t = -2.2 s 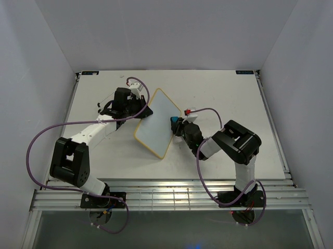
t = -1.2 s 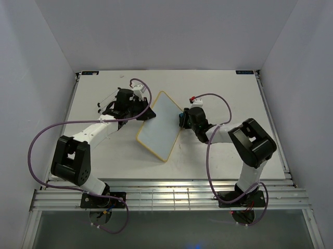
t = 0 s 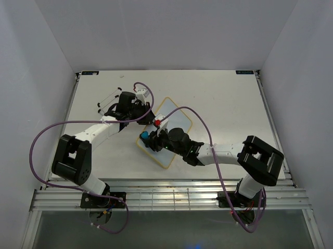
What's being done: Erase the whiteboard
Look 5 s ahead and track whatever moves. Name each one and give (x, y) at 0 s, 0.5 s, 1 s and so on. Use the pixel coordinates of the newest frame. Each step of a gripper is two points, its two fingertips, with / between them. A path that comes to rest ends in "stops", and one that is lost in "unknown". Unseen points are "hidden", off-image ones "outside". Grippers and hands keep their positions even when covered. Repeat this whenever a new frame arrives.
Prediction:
yellow-framed whiteboard: (165, 133) (165, 133) (164, 134) (162, 136) (156, 135) (150, 123) (136, 98) (122, 90) (117, 95) (119, 100) (121, 105)
blue eraser: (146, 139) (168, 126) (192, 122) (206, 128) (209, 132) stops
robot's left gripper: (157, 122)/(158, 122) (157, 122)/(158, 122) (157, 123)/(158, 123) (155, 124)/(156, 124) (152, 123)/(153, 123) (149, 112)/(150, 113) (139, 86)/(140, 86) (122, 78)/(123, 79) (118, 86)/(119, 87) (120, 92)/(121, 93) (122, 97)/(123, 99)
robot's right gripper: (145, 139)/(148, 136) (168, 124)/(171, 122) (193, 121)/(196, 121) (206, 131)/(210, 131) (205, 133)/(215, 132) (207, 125)/(219, 124) (206, 130)/(219, 128) (201, 133)/(216, 130) (200, 134)/(214, 130) stops

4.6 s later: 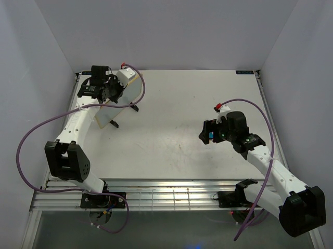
yellow-framed whiteboard: (119, 101) (121, 106) (122, 103) (118, 102) (113, 101) (113, 97) (109, 99) (108, 99) (106, 98) (104, 98) (102, 99)
wire easel stand with black feet: (118, 107) (118, 107) (118, 107) (115, 105) (110, 103) (110, 103) (107, 102) (107, 102) (105, 101) stops
robot's left gripper: (120, 93)/(122, 94) (123, 97)/(123, 99) (123, 94)/(124, 95) (120, 92)/(122, 93) (114, 92)/(116, 94) (108, 87)/(113, 90) (100, 85)/(107, 88) (94, 87)/(104, 91) (88, 86)/(100, 90) (84, 86)/(99, 90) (81, 87)/(96, 91)

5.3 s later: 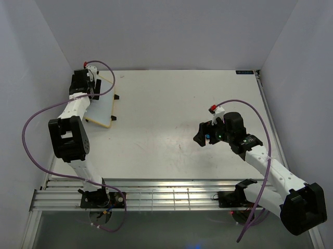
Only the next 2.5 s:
yellow-framed whiteboard: (100, 100) (98, 100) (94, 100) stops
robot's left gripper: (75, 92)/(92, 94) (72, 94)/(89, 97) (59, 74)/(79, 71) (77, 106)/(97, 99) (84, 127)/(105, 126) (86, 127)/(107, 127)
robot's right gripper: (194, 138)/(206, 133) (193, 138)/(206, 132) (195, 137)/(208, 132) (210, 116)/(227, 112) (229, 123)/(248, 120) (233, 126)/(254, 125)

